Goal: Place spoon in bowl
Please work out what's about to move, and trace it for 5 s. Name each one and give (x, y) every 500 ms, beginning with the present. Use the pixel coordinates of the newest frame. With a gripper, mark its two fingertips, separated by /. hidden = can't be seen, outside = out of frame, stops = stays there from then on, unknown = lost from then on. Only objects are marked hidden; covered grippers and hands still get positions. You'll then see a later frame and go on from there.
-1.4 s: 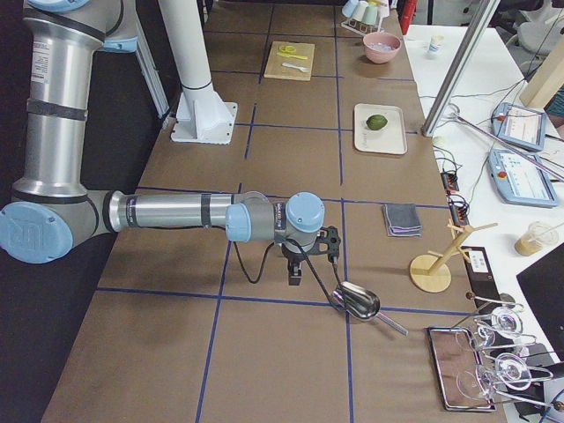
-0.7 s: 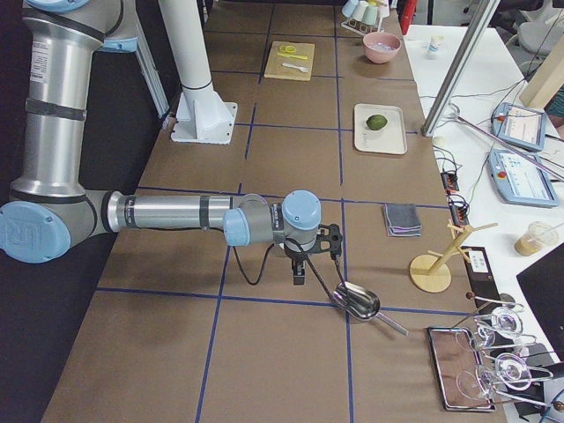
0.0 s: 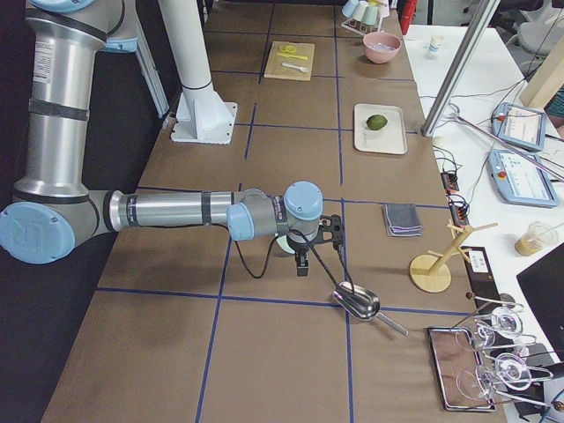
light green bowl: (293, 240) (293, 240) (293, 240) (297, 225) (305, 194) (307, 151) (306, 129) (305, 122) stops
robot's left gripper: outside outside outside outside outside outside outside outside outside (319, 11)/(314, 15) (313, 41)/(305, 47)
robot's right gripper: (299, 241)/(301, 270) (299, 235)/(301, 260) (301, 239)/(303, 262) (300, 245)/(300, 256) (303, 213)/(303, 214) (301, 147)/(301, 148) (302, 130)/(301, 131) (303, 131)/(302, 132) (302, 129)/(301, 132) (306, 115)/(299, 131) (317, 125)/(308, 144)

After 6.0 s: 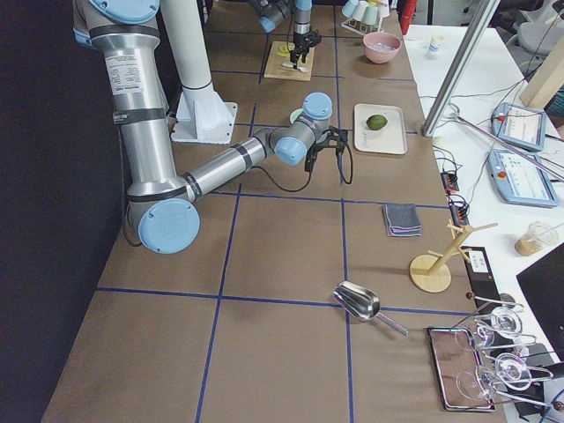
white spoon: (295, 67) (297, 69) (299, 70) (300, 74) (299, 87) (298, 101) (297, 113) stops
robot's left gripper: (303, 62)/(296, 68) (301, 66)/(295, 70) (298, 68)/(297, 69) (302, 74)/(300, 75) (299, 97)/(298, 98) (303, 111)/(303, 113) (303, 115)/(302, 116) (306, 109)/(302, 116) (318, 69)/(313, 77) (330, 26)/(324, 33) outside/(325, 2)
robot's right gripper: (316, 148)/(310, 169) (317, 150)/(312, 171) (318, 151)/(312, 172) (317, 152)/(311, 173) (318, 159)/(311, 180) (320, 166)/(313, 187) (320, 165)/(313, 187) (320, 166)/(313, 187) (320, 190)/(316, 214) (311, 231)/(314, 259) (297, 257)/(301, 288)

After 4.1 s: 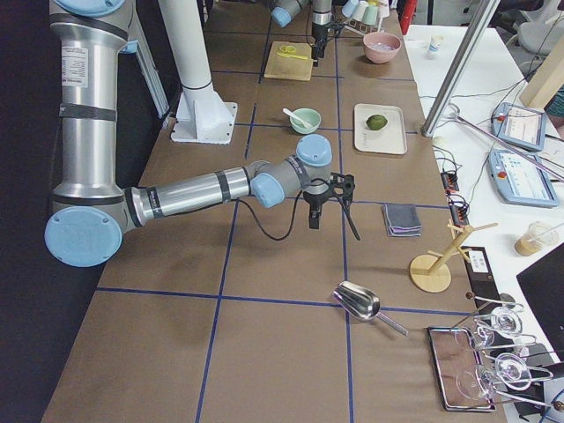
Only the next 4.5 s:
robot's left gripper: (320, 63)/(314, 71) (331, 21)/(325, 27) outside outside outside outside outside outside outside outside
robot's right gripper: (320, 196)/(316, 220) (309, 235)/(312, 264) (295, 260)/(299, 290) (289, 267)/(292, 299) (293, 271)/(296, 302) (295, 272)/(299, 303) (304, 267)/(307, 298) stops

